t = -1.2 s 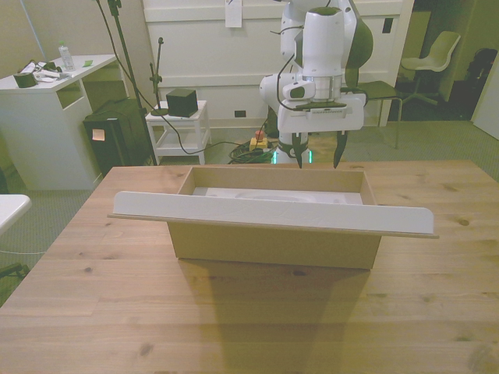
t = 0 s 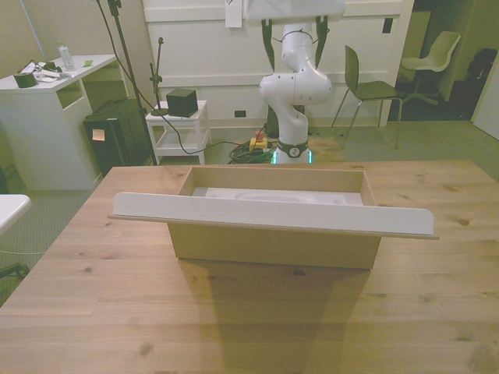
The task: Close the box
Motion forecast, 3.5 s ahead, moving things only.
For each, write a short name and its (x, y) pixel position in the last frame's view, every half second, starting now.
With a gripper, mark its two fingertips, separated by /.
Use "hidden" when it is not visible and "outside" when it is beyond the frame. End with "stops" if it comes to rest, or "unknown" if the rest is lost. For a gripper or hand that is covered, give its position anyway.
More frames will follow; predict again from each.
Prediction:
cardboard box lid: (273, 218) (273, 218) (273, 218) (273, 218) (273, 218) (273, 218) (274, 197) (276, 171)
robot gripper: (274, 69)/(317, 69) (263, 64)/(319, 69) (252, 58)/(322, 69) (246, 73)/(326, 89) (260, 173)/(341, 187) (274, 273)/(355, 286) (293, 240)/(365, 249) (322, 183)/(384, 185)

